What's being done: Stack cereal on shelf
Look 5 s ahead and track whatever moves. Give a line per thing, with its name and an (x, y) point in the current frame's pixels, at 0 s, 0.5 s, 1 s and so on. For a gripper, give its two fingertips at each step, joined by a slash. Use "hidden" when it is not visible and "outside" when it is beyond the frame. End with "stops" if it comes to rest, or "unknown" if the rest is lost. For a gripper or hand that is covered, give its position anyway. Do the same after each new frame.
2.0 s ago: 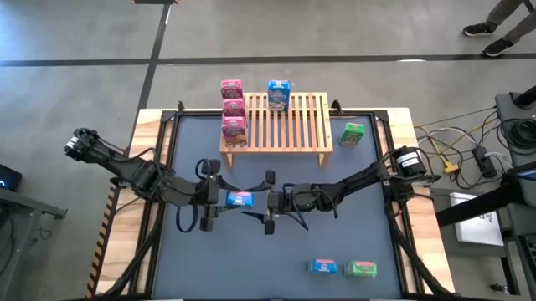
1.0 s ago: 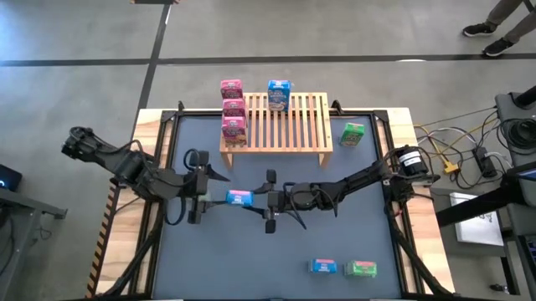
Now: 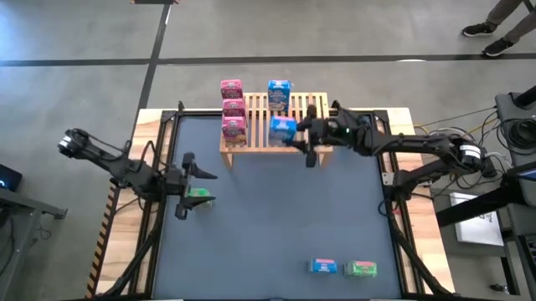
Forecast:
blue cereal box: (282, 130) (280, 124) (279, 118) stops
robot's left gripper: (218, 179)/(215, 197) (218, 181)/(216, 199) (219, 181)/(217, 199) (219, 180)/(217, 199) (219, 181)/(217, 199) (220, 182)/(218, 200) (220, 182)/(218, 200) (233, 189)/(232, 208) stops
robot's right gripper: (283, 139)/(283, 129) (284, 126)/(285, 117) (284, 120)/(284, 112) (280, 122)/(279, 114) (280, 124)/(279, 115) (283, 126)/(282, 114) (301, 133)/(301, 121) (307, 158)/(306, 145) (315, 220)/(311, 205) (319, 258)/(315, 244) (315, 273)/(311, 257)

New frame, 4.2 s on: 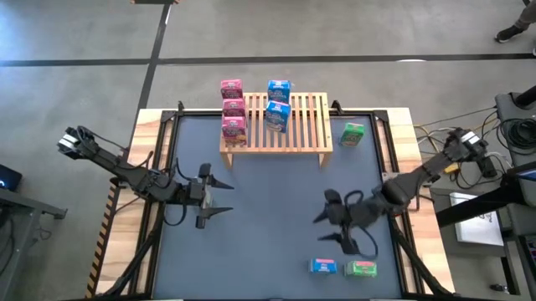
blue cereal box: (322, 267) (322, 267) (322, 267) (322, 267) (322, 267) (322, 267) (322, 266) (322, 265) (322, 265) (323, 266) (318, 257)
robot's right gripper: (318, 240)/(314, 225) (318, 267)/(314, 252) (318, 269)/(316, 253) (318, 278)/(318, 257) (323, 280)/(324, 255) (327, 275)/(328, 251) (328, 272)/(329, 255) (329, 269)/(330, 256) (329, 273)/(329, 258) (330, 272)/(330, 261) (325, 267)/(324, 256)

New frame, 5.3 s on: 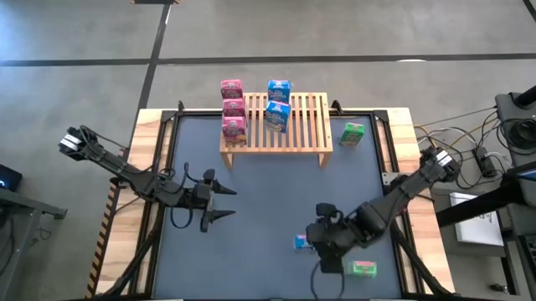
blue cereal box: (308, 242) (294, 193) (283, 149) (281, 136) (277, 136) stops
robot's left gripper: (237, 195)/(236, 212) (237, 194)/(236, 211) (237, 194)/(236, 211) (237, 195)/(236, 212) (237, 195)/(236, 212) (237, 195)/(235, 212) (237, 195)/(235, 212) (237, 195)/(235, 212) (235, 199)/(234, 215) (207, 183)/(208, 199) (196, 181)/(196, 197)
robot's right gripper: (313, 248)/(312, 237) (296, 210)/(295, 199) (289, 150)/(289, 139) (287, 135)/(287, 126) (282, 137)/(282, 127) (281, 135)/(281, 126) (282, 135)/(282, 125) (283, 133)/(284, 120) (302, 133)/(303, 118) (310, 174)/(309, 159) (308, 208)/(306, 193)

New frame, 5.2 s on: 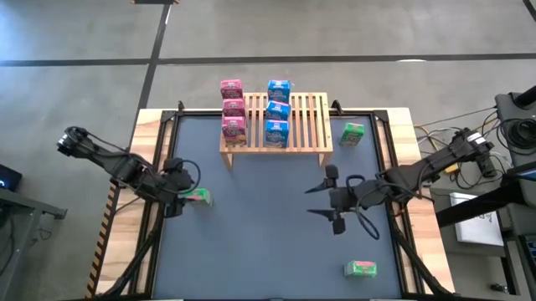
green cereal box: (199, 198) (199, 198) (198, 196) (198, 197) (198, 199) (198, 199) (198, 198) (209, 199) (222, 200) (236, 201) (250, 202)
robot's left gripper: (194, 183)/(194, 198) (195, 188)/(195, 202) (196, 187)/(197, 202) (199, 185)/(200, 202) (197, 181)/(198, 200) (196, 185)/(196, 203) (196, 189)/(196, 202) (202, 191)/(202, 201) (220, 190)/(219, 200) (237, 194)/(237, 205) (249, 194)/(248, 205)
robot's right gripper: (307, 210)/(305, 194) (303, 213)/(302, 197) (303, 213)/(301, 198) (303, 213)/(302, 198) (304, 213)/(302, 199) (304, 214)/(302, 199) (304, 214)/(302, 199) (304, 213)/(302, 199) (288, 215)/(287, 200) (275, 214)/(275, 196) (262, 212)/(265, 190)

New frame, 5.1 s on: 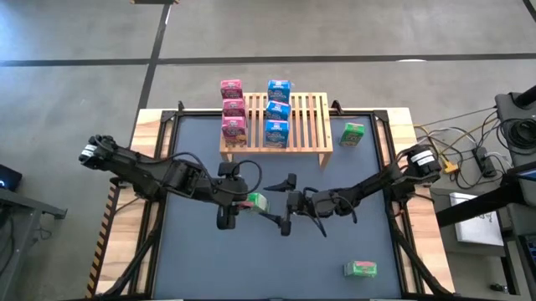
green cereal box: (253, 202) (252, 202) (257, 205) (261, 207) (304, 163) (320, 121) (321, 97) (315, 92) stops
robot's left gripper: (249, 194)/(249, 205) (249, 194)/(249, 206) (249, 192)/(248, 203) (237, 176)/(237, 195) (228, 182)/(226, 201) (228, 183)/(226, 202) (225, 177)/(225, 197) (226, 182)/(225, 201) (228, 181)/(226, 199) stops
robot's right gripper: (260, 212)/(264, 189) (257, 211)/(260, 195) (256, 211)/(257, 201) (266, 214)/(266, 203) (305, 175)/(305, 164) (317, 132)/(320, 123) (320, 106)/(322, 98) (315, 102)/(316, 95) stops

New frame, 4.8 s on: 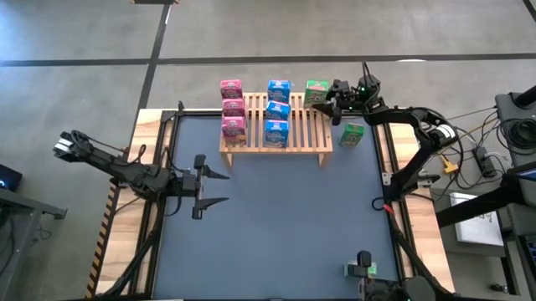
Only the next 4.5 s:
robot's right gripper: (313, 104)/(314, 95) (313, 100)/(313, 91) (313, 100)/(313, 91) (319, 103)/(321, 92) (323, 101)/(327, 89) (332, 98)/(338, 86) (340, 120)/(344, 107) (349, 129)/(357, 118) (343, 126)/(356, 117) (342, 121)/(356, 113)

